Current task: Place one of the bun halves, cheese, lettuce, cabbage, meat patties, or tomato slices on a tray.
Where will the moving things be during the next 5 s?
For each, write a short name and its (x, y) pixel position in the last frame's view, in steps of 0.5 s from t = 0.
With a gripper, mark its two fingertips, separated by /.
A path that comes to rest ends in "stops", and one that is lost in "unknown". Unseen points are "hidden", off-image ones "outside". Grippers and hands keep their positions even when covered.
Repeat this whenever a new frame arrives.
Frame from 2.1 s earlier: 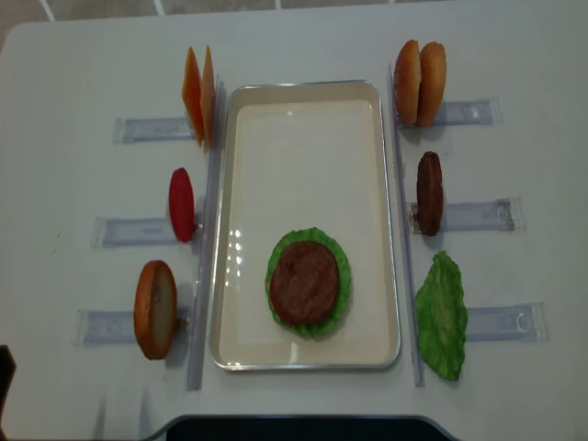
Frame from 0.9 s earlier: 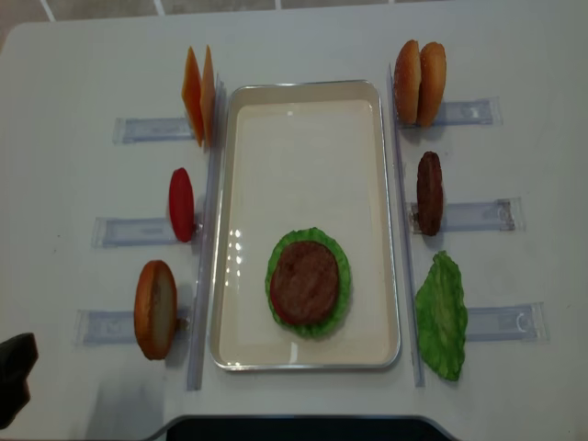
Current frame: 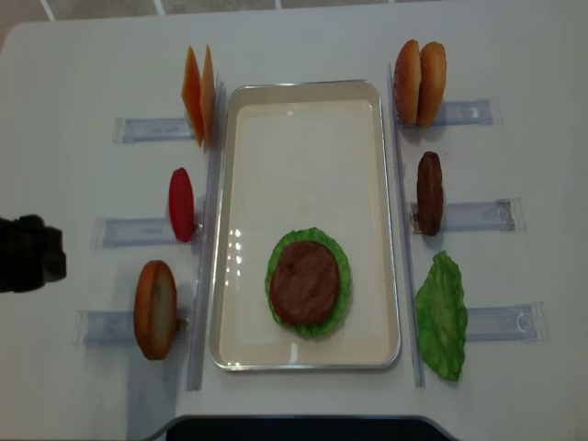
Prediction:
black robot gripper: (57, 274)/(64, 262) (49, 209)/(81, 197) (54, 157)/(96, 145) (69, 113)/(109, 103) (90, 103)/(129, 94) (112, 94)/(150, 88) (133, 85)/(171, 80) (158, 74)/(195, 68) (179, 67)/(217, 62) (187, 83)/(224, 79) (191, 87)/(227, 84)

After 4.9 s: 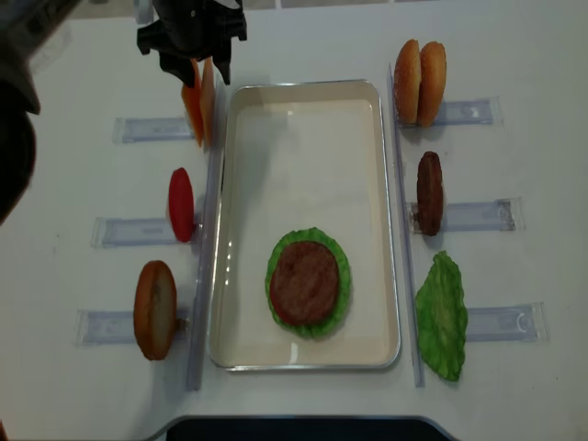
orange cheese slice: (208, 96) (208, 96) (207, 97) (207, 98) (201, 101) (190, 106) (202, 120) (239, 157) (283, 182) (314, 201) (322, 228)
black robot gripper: (192, 86)/(228, 84) (186, 87)/(220, 86) (189, 86)/(214, 86) (200, 86)/(207, 87) (192, 87)/(199, 87) (179, 90)/(187, 89) (191, 110)/(198, 107) (227, 150)/(233, 145) (272, 171)/(278, 167) (302, 189)/(308, 184) (310, 226)/(315, 220)

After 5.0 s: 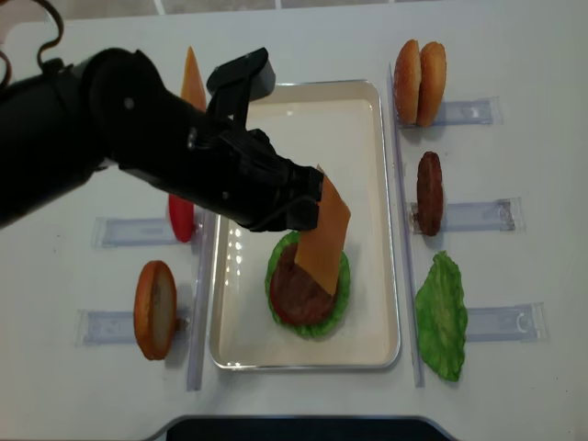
orange cheese slice: (322, 231) (314, 259) (317, 267) (314, 266) (314, 262) (313, 259) stops
black robot gripper: (311, 229)/(316, 223) (301, 259)/(306, 252) (304, 268)/(309, 261) (301, 268)/(306, 261) (301, 265)/(305, 257) stops

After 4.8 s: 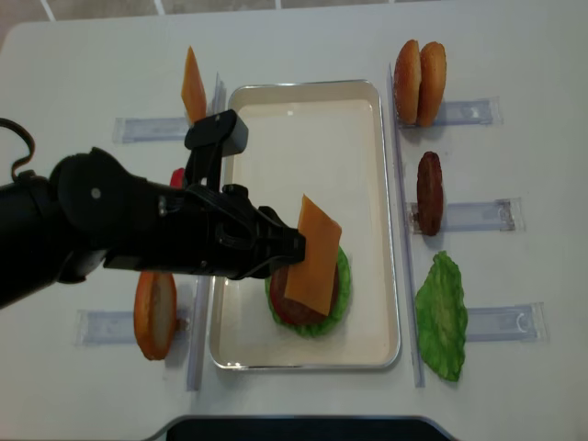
orange cheese slice: (312, 255) (311, 259) (310, 263) (311, 261) (323, 265) (312, 278) (307, 275) (302, 273) (301, 279) stops
black robot gripper: (300, 259)/(304, 252) (298, 263)/(303, 256) (297, 267)/(301, 260) (297, 266)/(301, 258) (308, 266)/(312, 260) (295, 280)/(299, 274) (292, 277)/(295, 271) (285, 270)/(289, 264) (281, 268)/(294, 253) (279, 250)/(299, 225) (277, 206)/(295, 180)

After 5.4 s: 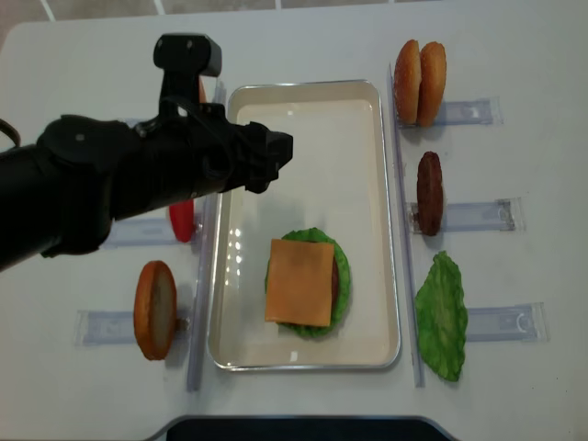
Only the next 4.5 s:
black robot gripper: (275, 175)/(292, 147) (273, 161)/(286, 130) (270, 160)/(282, 130) (226, 165)/(237, 139) (182, 170)/(193, 149) (108, 175)/(119, 156) (60, 210)/(72, 192) (49, 291)/(58, 263) (37, 363)/(46, 320) (8, 362)/(36, 336)

